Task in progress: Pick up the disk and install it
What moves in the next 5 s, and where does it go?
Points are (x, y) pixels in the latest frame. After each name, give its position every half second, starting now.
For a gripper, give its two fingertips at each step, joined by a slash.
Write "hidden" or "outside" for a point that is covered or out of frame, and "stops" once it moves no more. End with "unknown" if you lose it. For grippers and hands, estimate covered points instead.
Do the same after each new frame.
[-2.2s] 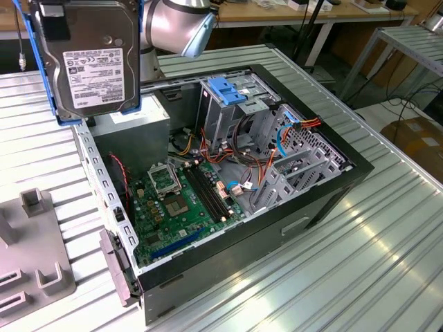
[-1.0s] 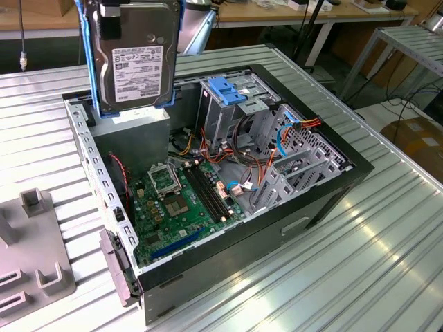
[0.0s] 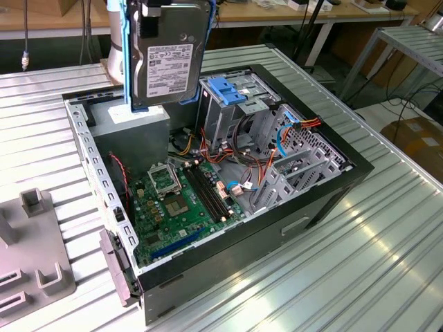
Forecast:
hard disk in blue caddy: (167, 55) (184, 54) (199, 52) (213, 51) (217, 51) (221, 50) (221, 52) (221, 54) (221, 56) (221, 58) (229, 67)
gripper: (141, 26)/(150, 37) (161, 25)/(170, 36) (176, 25)/(185, 35) (190, 24)/(200, 34) (203, 25)/(213, 34) (203, 25)/(213, 34) (203, 25)/(213, 34) (202, 25)/(211, 35) (198, 27)/(208, 37) (200, 30)/(210, 40) (209, 40)/(220, 51)

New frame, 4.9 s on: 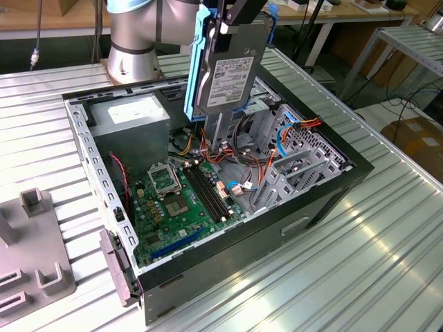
hard disk in blue caddy: (228, 66) (233, 71) (238, 77) (244, 83) (246, 85) (248, 88) (251, 91) (254, 95) (259, 100) (266, 103) (277, 102)
gripper: (207, 37)/(218, 48) (214, 45)/(225, 56) (220, 51)/(232, 62) (226, 57)/(238, 69) (231, 62)/(243, 75) (232, 63)/(245, 76) (232, 63)/(245, 76) (236, 67)/(249, 81) (244, 76)/(257, 90) (251, 79)/(265, 92) (262, 78)/(275, 91)

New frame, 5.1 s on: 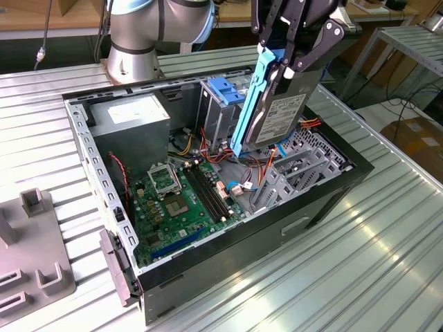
hard disk in blue caddy: (280, 102) (283, 102) (286, 102) (286, 102) (287, 102) (287, 102) (291, 104) (297, 108) (303, 112) (308, 115) (312, 120)
gripper: (264, 78)/(277, 91) (270, 79)/(284, 92) (272, 79)/(285, 92) (272, 79)/(286, 91) (273, 79)/(286, 91) (273, 79)/(286, 91) (274, 82)/(287, 94) (286, 85)/(299, 97) (290, 92)/(303, 104) (302, 94)/(315, 105) (307, 97)/(320, 109)

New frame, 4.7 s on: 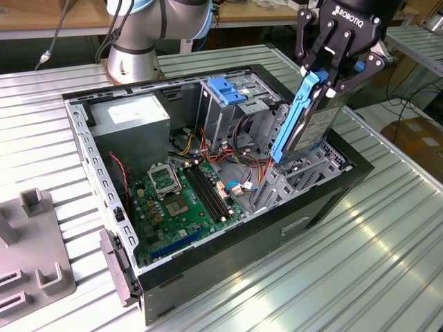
hard disk in blue caddy: (311, 117) (313, 122) (313, 126) (312, 127) (311, 129) (310, 133) (308, 138) (305, 143) (303, 147) (301, 152) (300, 155)
gripper: (305, 94)/(318, 105) (308, 100)/(321, 111) (308, 103)/(321, 114) (308, 105)/(321, 116) (308, 107)/(320, 118) (306, 110)/(318, 121) (304, 115)/(316, 126) (301, 121)/(312, 132) (297, 127)/(308, 138) (293, 134)/(304, 145) (293, 135)/(303, 146)

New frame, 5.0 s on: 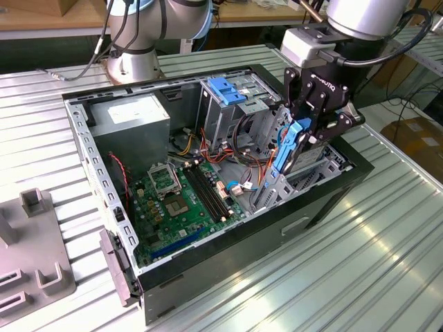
hard disk in blue caddy: (300, 155) (291, 173) (288, 181) stops
gripper: (293, 135)/(303, 146) (291, 133)/(305, 147) (292, 136)/(303, 148) (300, 146)/(300, 147) (300, 147)/(301, 147) (300, 147)/(300, 147) (300, 147)/(301, 147) (302, 146)/(302, 147) (306, 145)/(306, 145) (307, 143)/(307, 143) (309, 140)/(309, 141)

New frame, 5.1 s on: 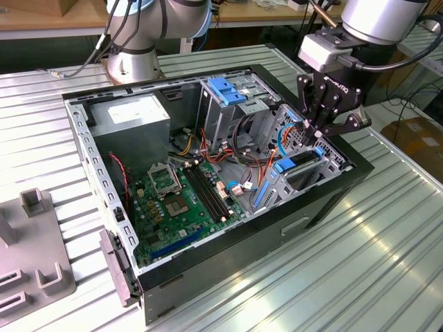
gripper: (309, 140)/(310, 141) (310, 140)/(310, 140) (311, 139)/(312, 139) (314, 138)/(314, 138) (321, 135)/(321, 135) (323, 134)/(323, 134) (324, 133)/(324, 133) (329, 129)/(330, 129) (323, 121)/(330, 125) stops

